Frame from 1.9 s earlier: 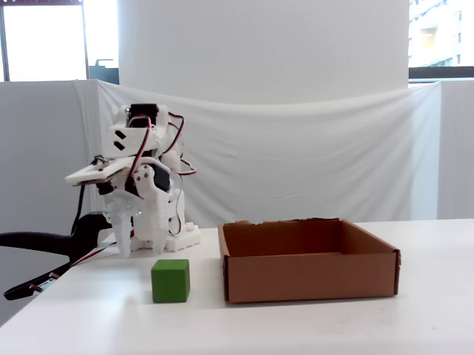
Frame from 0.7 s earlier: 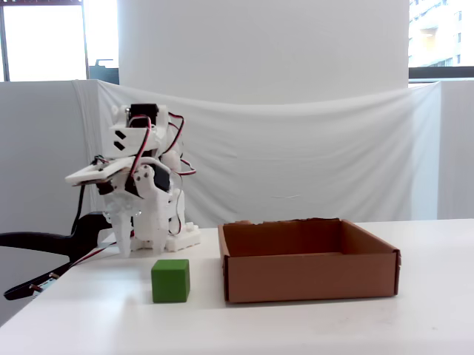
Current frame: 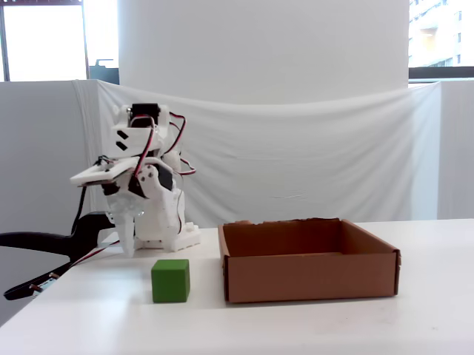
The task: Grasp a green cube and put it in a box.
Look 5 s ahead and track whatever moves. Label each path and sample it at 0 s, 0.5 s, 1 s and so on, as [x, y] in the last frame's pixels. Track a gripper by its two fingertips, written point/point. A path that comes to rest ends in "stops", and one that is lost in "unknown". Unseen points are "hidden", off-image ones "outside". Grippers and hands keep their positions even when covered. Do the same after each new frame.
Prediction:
green cube: [170, 281] [170, 281] [170, 281] [170, 281] [170, 281] [168, 281] [165, 281] [167, 271] [178, 259] [219, 248] [261, 238]
gripper: [138, 282]/[154, 281] [134, 258]/[161, 256] [139, 277]/[175, 275] [146, 294]/[183, 291] [155, 310]/[182, 308] [157, 312]/[172, 311] [158, 315]/[168, 314] [158, 304]/[167, 303] [161, 281]/[170, 280] [202, 220]/[211, 218] [256, 230]/[264, 228]

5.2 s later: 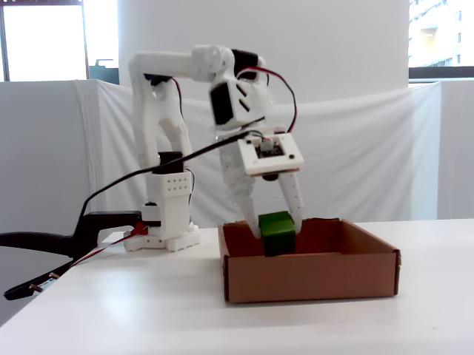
green cube: [278, 234] [282, 262] stops
gripper: [259, 253]/[268, 251] [259, 272]/[280, 268] [204, 233]/[232, 228] [154, 255]/[170, 253] [154, 272]/[166, 271] [152, 280]/[162, 279] [146, 281]/[156, 280] stops

